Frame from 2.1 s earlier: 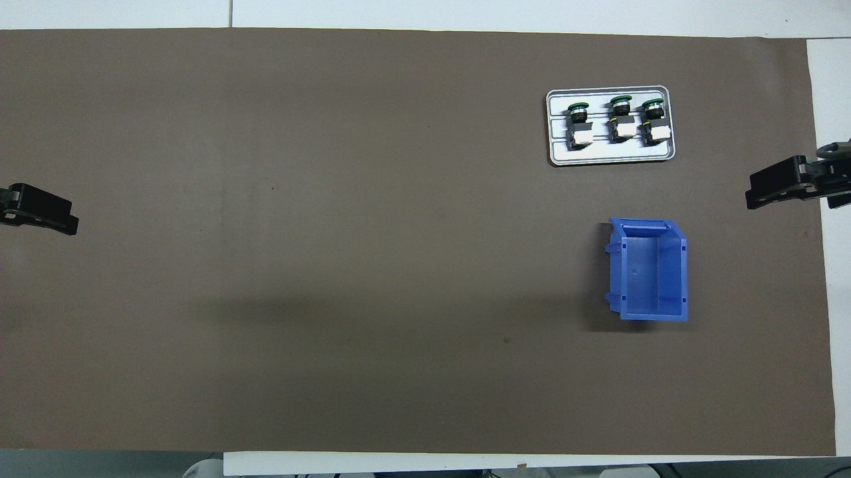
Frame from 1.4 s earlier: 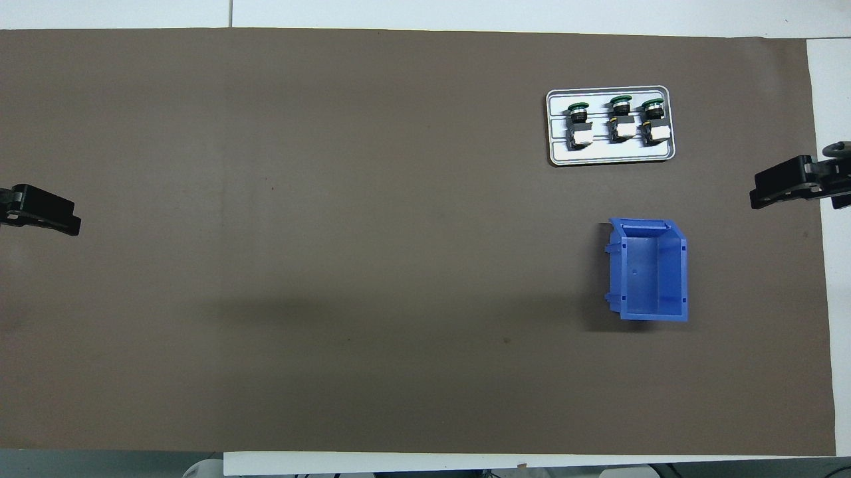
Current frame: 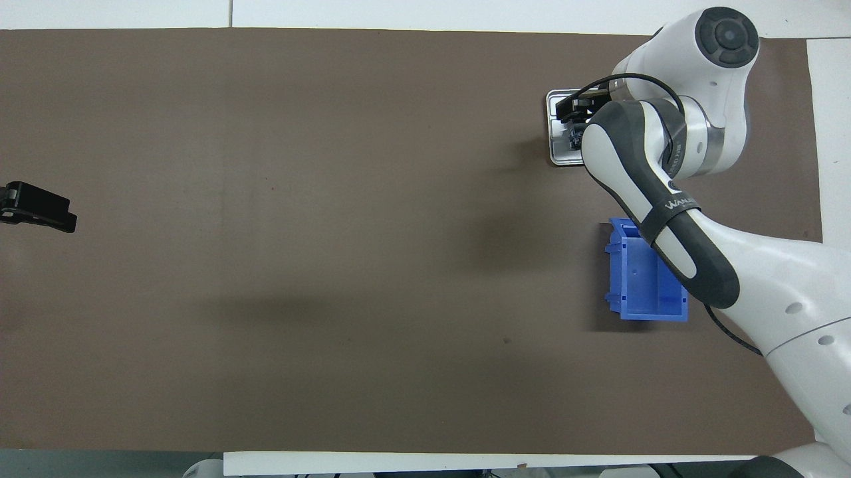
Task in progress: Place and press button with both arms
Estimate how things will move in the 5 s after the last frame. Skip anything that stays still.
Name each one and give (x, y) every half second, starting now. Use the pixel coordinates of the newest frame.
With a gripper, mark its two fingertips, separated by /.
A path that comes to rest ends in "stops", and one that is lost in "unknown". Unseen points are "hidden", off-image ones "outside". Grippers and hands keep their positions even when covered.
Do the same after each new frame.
green push button: (580, 126) (580, 126) (580, 126) hidden hidden hidden hidden hidden hidden (378, 242) (378, 242)
robot's right gripper: (610, 116)/(563, 119) (603, 133)/(561, 137) (592, 135)/(571, 137) (574, 139)/(551, 138) (468, 199)/(447, 189) (393, 243)/(382, 224) (364, 253)/(361, 233) (368, 253)/(366, 233) (374, 259)/(368, 213) (504, 190)/(466, 147) (677, 163)/(615, 136)

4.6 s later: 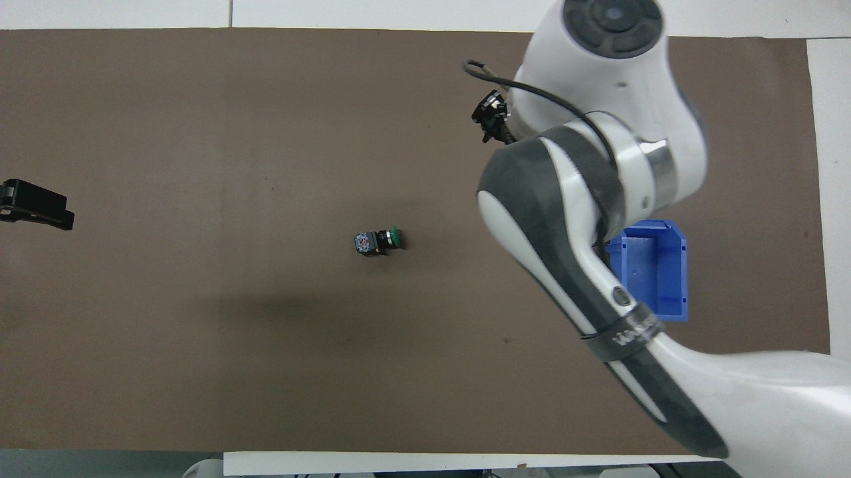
robot's left gripper: (62, 221)/outside (63, 220)/outside (67, 221)/outside (133, 218)/(65, 249) (215, 216)/(170, 267) (283, 199)/(272, 253) (338, 201)/(342, 252) (370, 209)/(378, 256) (377, 209)/(385, 255) (380, 215)/(388, 258) (381, 218)/(389, 255)
robot's right gripper: (531, 181)/(488, 140) (695, 163)/(631, 138) (817, 167)/(740, 161) (822, 177)/(748, 176) stops

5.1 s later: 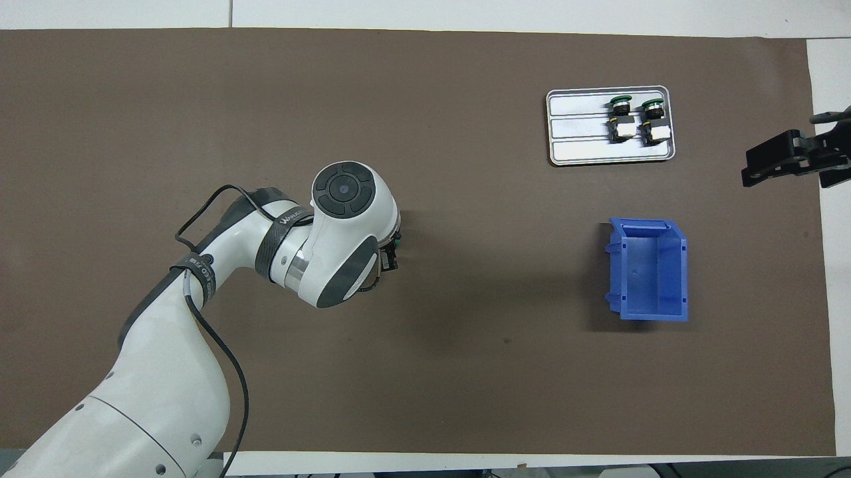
green push button: hidden hidden hidden (359, 215) (349, 208) (346, 200) (366, 198) (392, 200) (403, 207) (405, 215) (408, 220)
robot's left gripper: (382, 219)/(389, 253) (386, 226)/(390, 250) (387, 230)/(390, 246) (376, 211)/(380, 227) (356, 193)/(357, 210) (350, 189)/(351, 207) (376, 184)/(378, 202) (396, 186)/(400, 203) (405, 193)/(409, 210) (401, 201)/(403, 219) (400, 201)/(402, 219)

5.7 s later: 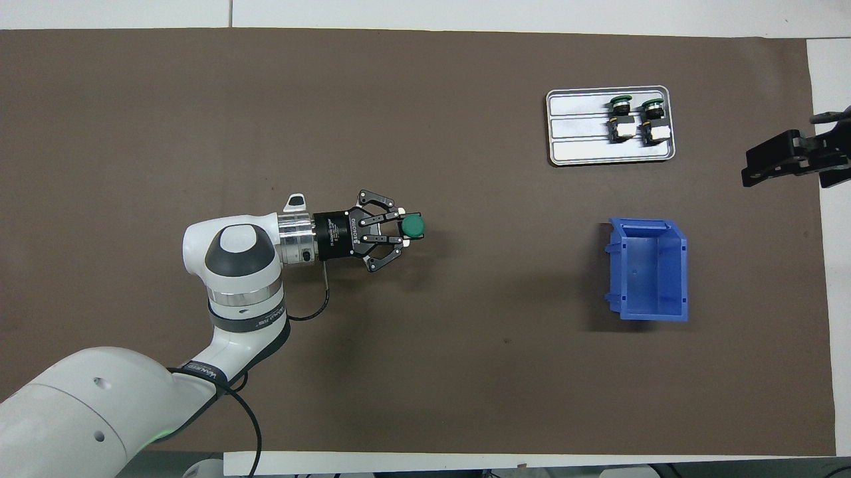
green push button: (412, 227) (413, 229) (413, 231) (414, 233) (415, 235) (414, 237) (414, 239) (412, 244) stops
robot's left gripper: (417, 214)/(419, 232) (417, 219)/(420, 236) (417, 219)/(420, 236) (416, 220)/(419, 237) (418, 222)/(421, 238) (418, 222)/(421, 239) (416, 219)/(420, 241) (407, 206)/(416, 253) (413, 209)/(422, 257) (411, 203)/(424, 252) (402, 200)/(413, 251)

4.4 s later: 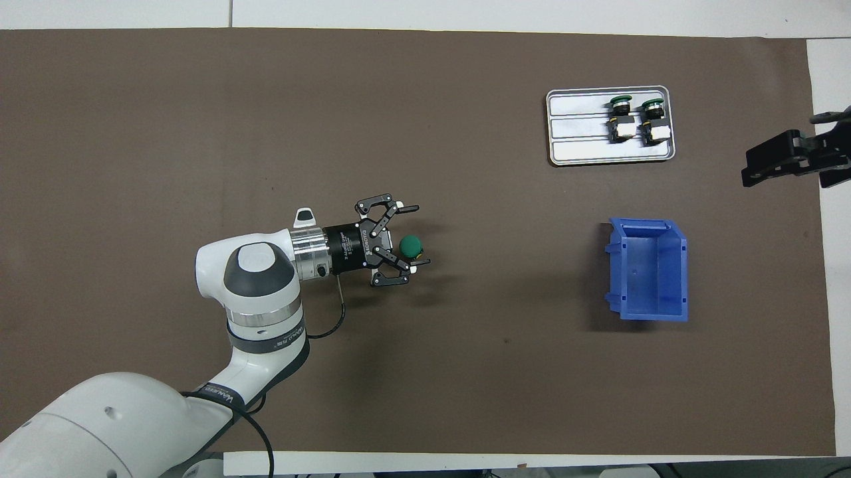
robot's left gripper: (414, 207)/(425, 255) (406, 200)/(419, 251) (389, 191)/(399, 244) (382, 203)/(378, 258) (344, 210)/(330, 264) (328, 222)/(295, 266) (328, 230)/(279, 256) (340, 240)/(314, 250) (380, 236)/(374, 239) (399, 233)/(398, 234) (409, 241)/(409, 241)

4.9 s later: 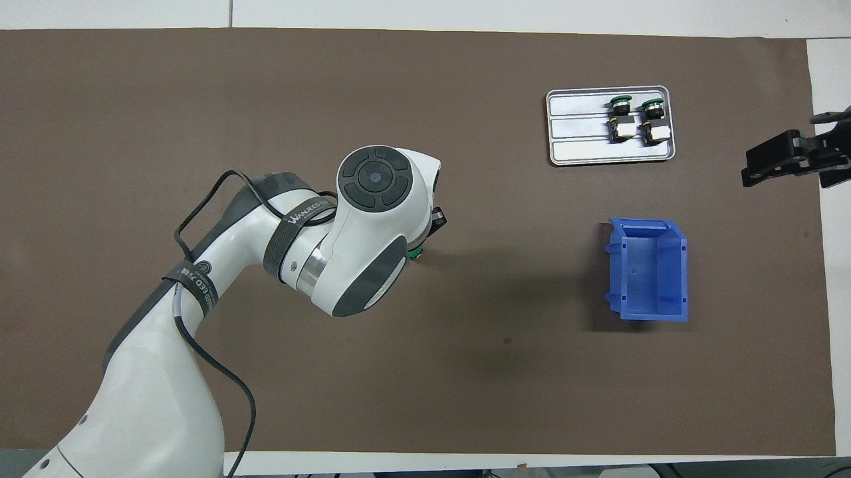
robot's left gripper: (410, 240)/(409, 241) (408, 241)/(408, 241) (408, 241)/(408, 241) (409, 236)/(405, 238) (392, 206)/(356, 224) (298, 191)/(243, 209) (170, 185)/(109, 201) (99, 203)/(28, 216) (66, 204)/outside (61, 209)/outside (58, 211)/outside

